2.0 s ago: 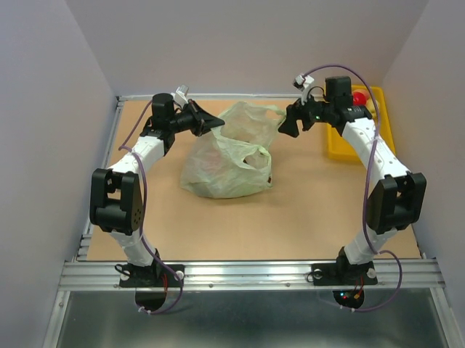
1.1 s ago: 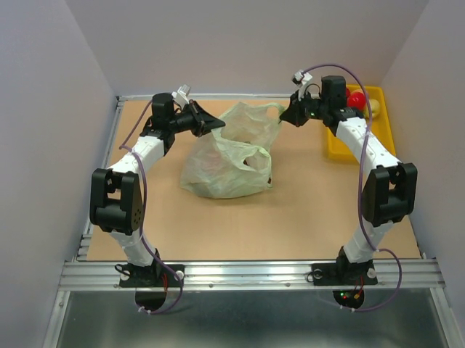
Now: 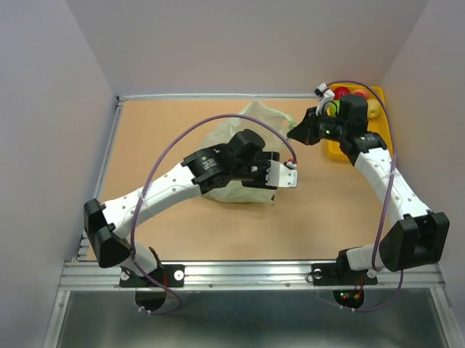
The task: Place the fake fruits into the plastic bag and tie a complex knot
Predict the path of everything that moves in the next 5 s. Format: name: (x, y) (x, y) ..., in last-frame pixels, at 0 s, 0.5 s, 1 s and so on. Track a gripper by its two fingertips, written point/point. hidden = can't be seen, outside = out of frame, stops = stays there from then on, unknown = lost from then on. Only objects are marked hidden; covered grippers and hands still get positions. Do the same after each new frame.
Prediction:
pale green plastic bag: (243, 157) (241, 157) (242, 156) (245, 158) (253, 136) (254, 172) (251, 172) (251, 172) (253, 174) (256, 177) (256, 185)
robot's left gripper: (266, 163)/(265, 177) (272, 155)/(270, 170) (275, 164)/(271, 179) (270, 162)/(270, 162) (216, 87)/(216, 87) (200, 117)/(200, 118) (188, 113)/(199, 126) (215, 70)/(229, 92) (258, 128)/(267, 142) (269, 162)/(274, 170) (269, 172)/(269, 172)
robot's right gripper: (287, 134)/(287, 134) (288, 135)/(288, 135) (289, 135)/(289, 135) (294, 138)/(294, 138) (337, 103)/(337, 103) (330, 125)/(330, 125) (322, 128)/(322, 128) (323, 122)/(323, 122) (324, 121)/(324, 121) (325, 120)/(325, 120) (321, 126)/(321, 126)

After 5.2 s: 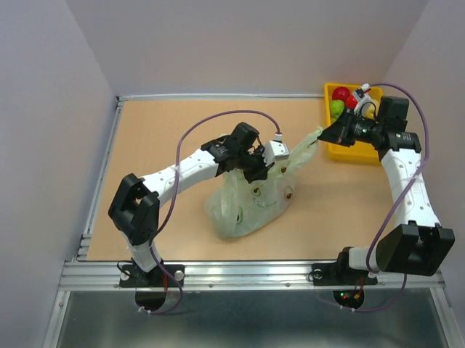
pale green plastic bag: (256, 190) (254, 189) (255, 188) (255, 188) (254, 187) (251, 186) (253, 182) (255, 181) (258, 179) (257, 183) (256, 183)
robot's left gripper: (266, 178)/(266, 178) (264, 177)/(264, 177) (264, 178)/(264, 178) (266, 175)/(266, 175) (269, 178)/(269, 178) (263, 168)/(263, 168) (271, 158)/(271, 158) (260, 171)/(260, 171) (270, 164)/(270, 164) (264, 172)/(264, 172) (259, 172)/(259, 172)
robot's right gripper: (317, 135)/(317, 135) (313, 145)/(328, 139) (301, 159)/(313, 160) (285, 150)/(297, 156) (285, 152)/(291, 156) (287, 160)/(287, 160) (285, 167)/(285, 167) (280, 167)/(287, 159) (288, 151)/(306, 153) (296, 150)/(304, 151) (289, 155)/(308, 149)

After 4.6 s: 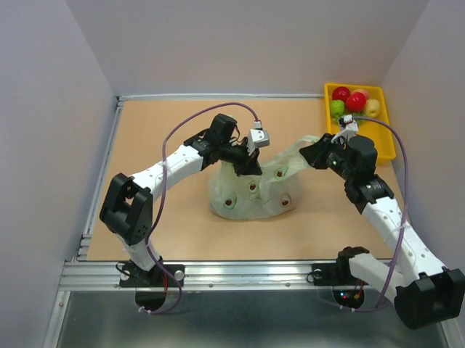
pale green plastic bag: (256, 184) (256, 183) (255, 181) (254, 180) (254, 181) (255, 181) (256, 181) (256, 182) (254, 180) (253, 175) (253, 173)
robot's left gripper: (262, 173)/(262, 173) (259, 173)/(259, 173) (258, 175)/(258, 175) (260, 172)/(260, 172) (258, 174)/(258, 174) (258, 174)/(258, 174) (260, 173)/(260, 173) (262, 174)/(262, 174) (262, 171)/(262, 176) (270, 145)/(275, 170) (275, 155)/(280, 170)
robot's right gripper: (301, 148)/(302, 149) (288, 160)/(307, 150) (286, 182)/(297, 158) (277, 184)/(282, 161) (294, 150)/(305, 132) (314, 137)/(322, 120) (306, 170)/(310, 147) (286, 182)/(284, 158) (285, 165)/(285, 165) (287, 158)/(287, 158) (289, 174)/(289, 174)

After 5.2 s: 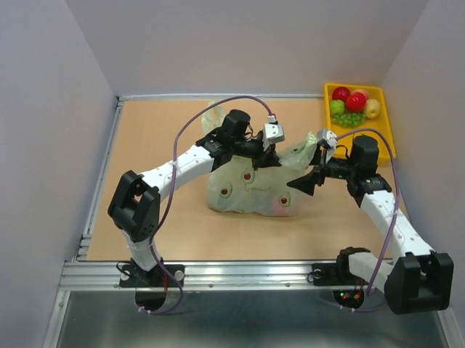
pale green plastic bag: (253, 171) (254, 172) (256, 167) (259, 174) (259, 173) (259, 176) (258, 178) (258, 181) (255, 184) stops
robot's left gripper: (282, 164)/(282, 164) (277, 156)/(278, 161) (265, 152)/(265, 153) (273, 171)/(273, 171) (277, 170)/(277, 170) (281, 174)/(281, 174) (259, 155)/(265, 172) (217, 168)/(232, 182) (233, 159)/(250, 165) (238, 163)/(252, 164) (240, 168)/(255, 168)
robot's right gripper: (286, 182)/(291, 162) (286, 160)/(286, 160) (285, 151)/(285, 151) (283, 165)/(287, 162) (283, 161)/(289, 159) (277, 161)/(281, 161) (279, 160)/(279, 160) (273, 166)/(273, 166) (264, 177)/(264, 177) stops

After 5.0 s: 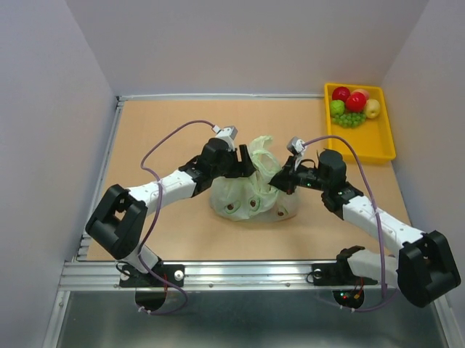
pale green plastic bag: (254, 187) (254, 187) (248, 192) (250, 197) stops
robot's left gripper: (240, 168)/(255, 168) (246, 165)/(246, 165) (244, 169)/(244, 169) (260, 181)/(260, 181) (259, 176)/(259, 176) (262, 180)/(262, 180) (250, 168)/(253, 181) (261, 173)/(261, 173) (274, 179)/(274, 179) (252, 157)/(254, 167) (260, 158)/(260, 159)
robot's right gripper: (263, 179)/(263, 179) (268, 174)/(268, 174) (269, 174)/(269, 174) (260, 177)/(260, 177) (258, 190)/(262, 175) (259, 183)/(259, 183) (259, 183)/(259, 183) (258, 187)/(260, 181) (258, 185)/(258, 180) (257, 180)/(257, 180) (257, 181)/(258, 180)

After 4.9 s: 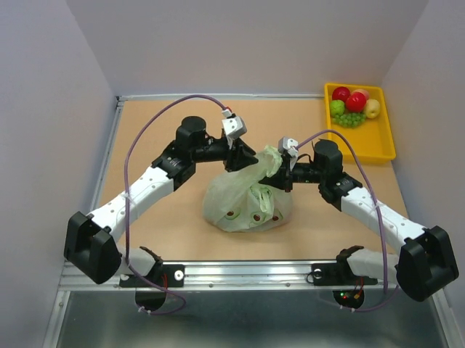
pale green plastic bag: (249, 195) (249, 197) (249, 197) (250, 197) (251, 199) (251, 200) (251, 200) (251, 201) (250, 200) (250, 199) (266, 196)
robot's left gripper: (256, 154)/(259, 160) (277, 172)/(277, 172) (270, 160)/(272, 167) (248, 130)/(253, 142) (270, 144)/(272, 153) (278, 145)/(280, 152) (276, 146)/(277, 153) (275, 157)/(275, 157) (253, 150)/(253, 150) (261, 196)/(261, 196) (262, 189)/(262, 189)

